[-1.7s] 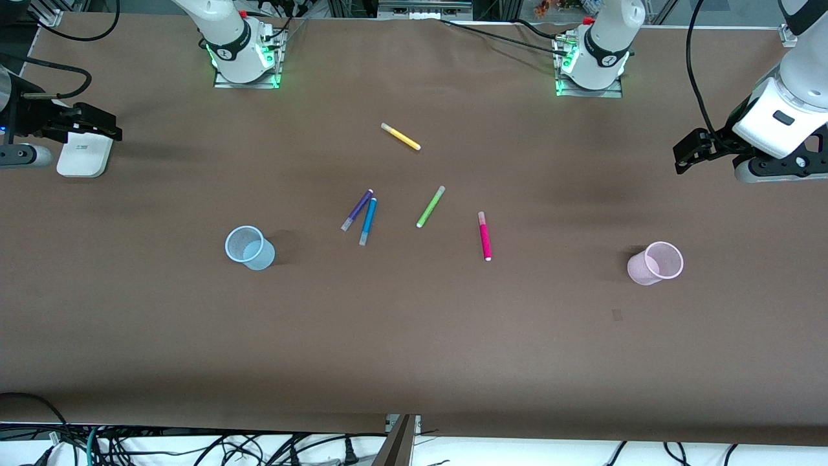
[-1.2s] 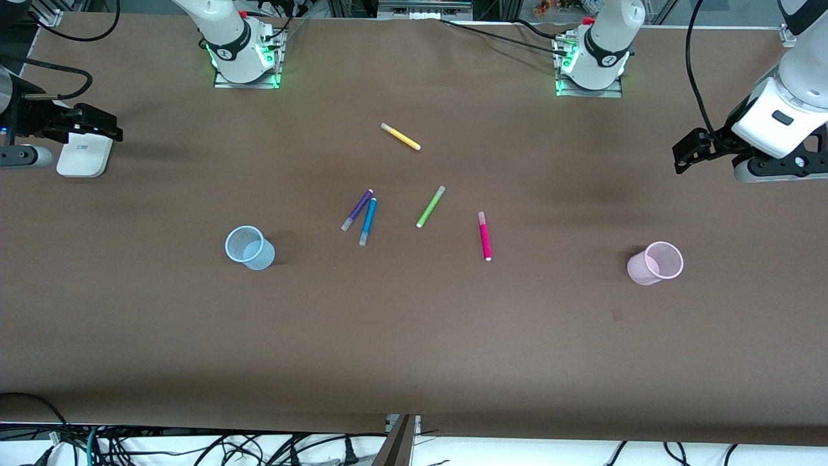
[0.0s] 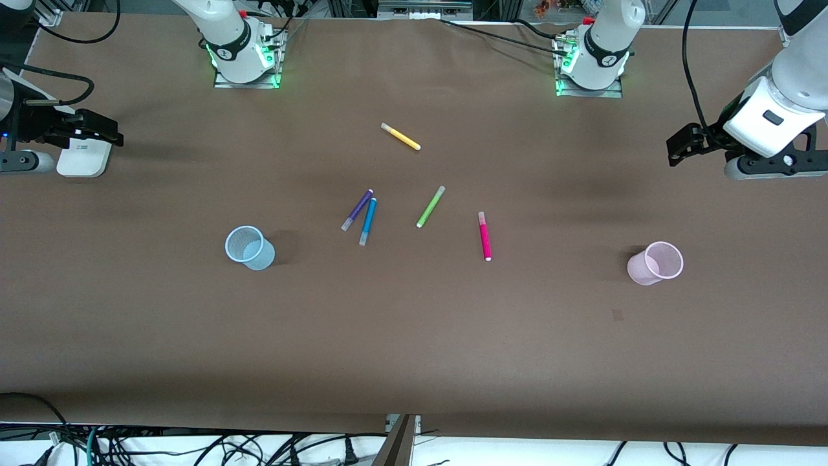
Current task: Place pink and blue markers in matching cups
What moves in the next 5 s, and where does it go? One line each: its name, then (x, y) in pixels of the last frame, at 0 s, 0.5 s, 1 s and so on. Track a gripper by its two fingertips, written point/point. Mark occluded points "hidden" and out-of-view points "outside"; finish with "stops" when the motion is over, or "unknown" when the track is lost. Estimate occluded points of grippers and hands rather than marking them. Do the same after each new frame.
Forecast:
robot's left gripper: (671, 161)/(723, 158) (625, 142)/(671, 143) (582, 157)/(624, 162) (531, 202)/(567, 208) (490, 224)/(523, 229) (466, 223)/(498, 225) (465, 223)/(497, 224) (475, 223)/(489, 224) (479, 221)/(487, 222) (516, 211)/(524, 212) (565, 201)/(573, 203)
robot's right gripper: (70, 143)/(120, 142) (77, 149)/(126, 147) (153, 173)/(201, 172) (229, 195)/(273, 199) (299, 210)/(337, 218) (328, 221)/(362, 229) (344, 230)/(376, 238) (350, 232)/(382, 240) (357, 234)/(388, 241) (357, 233)/(387, 240) (357, 226)/(379, 231)

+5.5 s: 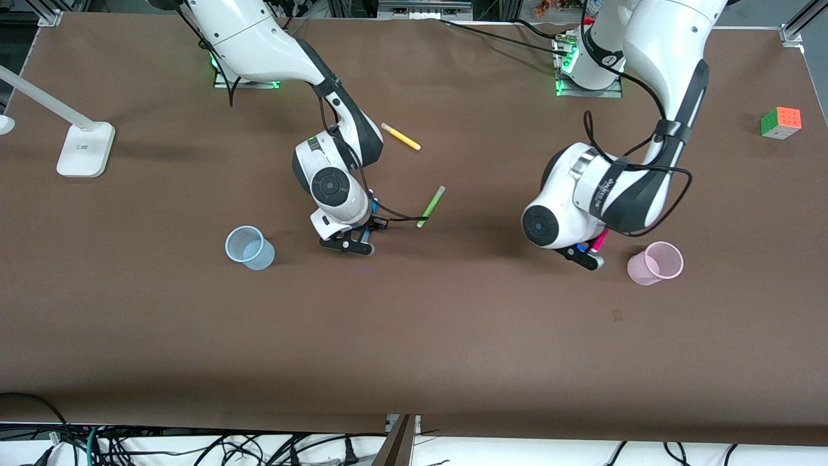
blue marker: (370, 223) (357, 222) (318, 221) (273, 222) (251, 222) (249, 222) (252, 239) stops
pink marker: (600, 238) (651, 254) (662, 260) hidden hidden hidden hidden hidden (660, 261) stops
robot's left gripper: (617, 209)/(625, 212) (688, 226)/(696, 233) (700, 227)/(707, 233) (693, 228)/(700, 234) (686, 225)/(703, 239) (667, 220)/(702, 242) (640, 211)/(685, 216) (637, 213)/(687, 208) (696, 188)/(750, 187) (690, 163)/(743, 161) (692, 168)/(745, 167)
robot's right gripper: (364, 227)/(370, 228) (354, 230)/(360, 232) (310, 228)/(316, 231) (266, 230)/(271, 234) (249, 224)/(252, 228) (246, 221)/(249, 225) (240, 221)/(248, 235) (210, 221)/(220, 233) (128, 183)/(149, 192) (52, 128)/(100, 134) (84, 130)/(129, 134)

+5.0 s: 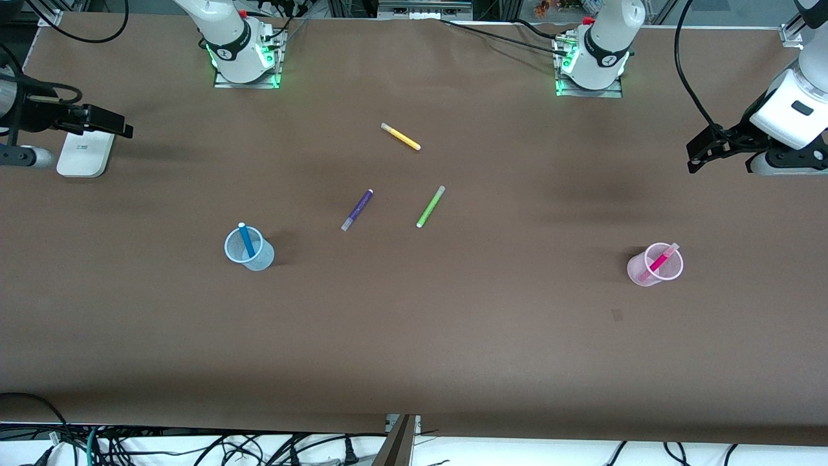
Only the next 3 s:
robot's right gripper: (83, 130)/(129, 133) (83, 126)/(132, 125) (95, 126)/(144, 125) (89, 126)/(137, 126) stops

